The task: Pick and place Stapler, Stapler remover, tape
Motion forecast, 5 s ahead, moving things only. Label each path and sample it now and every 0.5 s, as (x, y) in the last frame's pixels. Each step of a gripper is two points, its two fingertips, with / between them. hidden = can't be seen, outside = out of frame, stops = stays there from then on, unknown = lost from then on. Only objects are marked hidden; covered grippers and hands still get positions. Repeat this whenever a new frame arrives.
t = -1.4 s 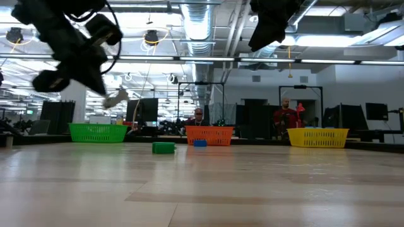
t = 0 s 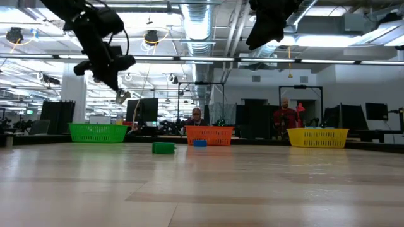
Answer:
white staple remover: (122, 96) (116, 109) hidden hidden hidden hidden hidden hidden hidden hidden hidden
robot's left gripper: (118, 90)/(118, 90) (110, 106)/(110, 106) (109, 106)/(110, 106) (112, 96)/(119, 96) (139, 75)/(143, 71) (156, 69)/(159, 59) (160, 74)/(159, 59) (173, 71)/(175, 54) (171, 103)/(173, 92) (166, 126)/(168, 124) (161, 143)/(162, 144)

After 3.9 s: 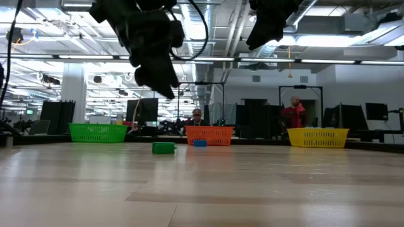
small green stapler: (163, 148) (163, 148) (163, 148) (163, 148) (163, 148) (167, 140) (172, 129) (181, 96) (185, 78) (192, 70) (200, 64)
robot's left gripper: (172, 98)/(175, 86) (167, 120)/(169, 117) (161, 142)/(163, 143) (162, 146)/(164, 146) (161, 148)/(163, 148) (162, 147)/(163, 147) (168, 136)/(169, 136) (180, 94)/(182, 93) (183, 79)/(185, 78) (188, 67)/(190, 65) (195, 52)/(197, 51)
robot's right gripper: (247, 45)/(250, 49) (247, 45)/(250, 49) (247, 45)/(250, 49) (247, 45)/(250, 49) (247, 45)/(250, 49) (247, 45)/(250, 49) (247, 45)/(250, 49) (248, 45)/(250, 49) (250, 44)/(251, 46) (264, 10)/(264, 11) (272, 11)/(272, 11)

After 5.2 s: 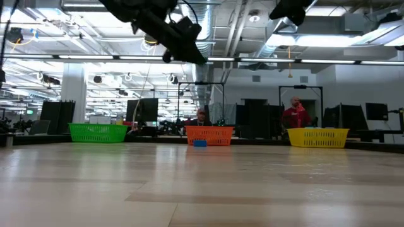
robot's left gripper: (201, 62)/(203, 61) (208, 93)/(210, 92) (207, 100)/(210, 100) (205, 101)/(211, 99) (211, 79)/(217, 76) (216, 80)/(219, 76) (199, 109)/(201, 108) (195, 131)/(198, 132) (194, 132)/(197, 135) (196, 140)/(200, 141) (197, 138)/(202, 139)

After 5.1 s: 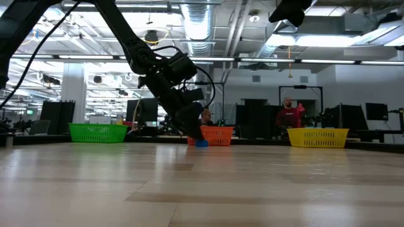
robot's left gripper: (197, 138)/(202, 139) (198, 138)/(201, 139) (199, 139)/(201, 139) (195, 141)/(197, 141) (196, 126)/(198, 126) (192, 125)/(197, 125) (195, 125)/(198, 125) (193, 93)/(195, 91) (185, 72)/(183, 67) (188, 69)/(189, 64) (197, 55)/(198, 50)

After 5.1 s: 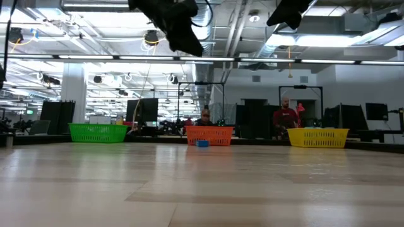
robot's left gripper: (201, 56)/(202, 51) (201, 61)/(203, 57) (188, 30)/(190, 24) (184, 22)/(186, 16) (184, 22)/(186, 16) (184, 22)/(186, 16) (184, 22)/(186, 16) (185, 21)/(187, 15) (184, 21)/(187, 14) (184, 35)/(186, 29) (193, 48)/(199, 39)
robot's right gripper: (268, 25)/(268, 25) (264, 30)/(264, 30) (235, 72)/(235, 72) (214, 107)/(214, 107) (209, 124)/(209, 124) (209, 132)/(209, 132) (209, 132)/(209, 132) (209, 131)/(209, 131) (209, 120)/(209, 120) (222, 63)/(222, 63) (248, 12)/(248, 12)

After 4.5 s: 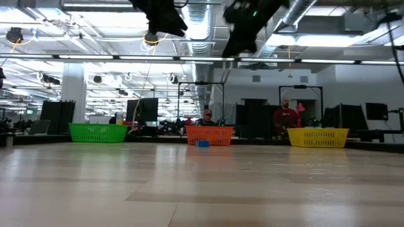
small blue stapler: (202, 144) (202, 144) (202, 144) (202, 144) (202, 144) (202, 144) (202, 144) (203, 144) (207, 132) (210, 118) (212, 104)
robot's left gripper: (184, 35)/(186, 29) (193, 48)/(199, 39) (204, 94)/(208, 88) (204, 124)/(207, 120) (203, 122)/(205, 119) (204, 136)/(206, 135) (199, 142)/(203, 143) (200, 142)/(203, 143) (203, 135)/(204, 135) (207, 114)/(209, 114) (208, 103)/(210, 103)
robot's right gripper: (222, 63)/(222, 63) (248, 12)/(248, 12) (262, 5)/(262, 5) (266, 14)/(266, 14) stops

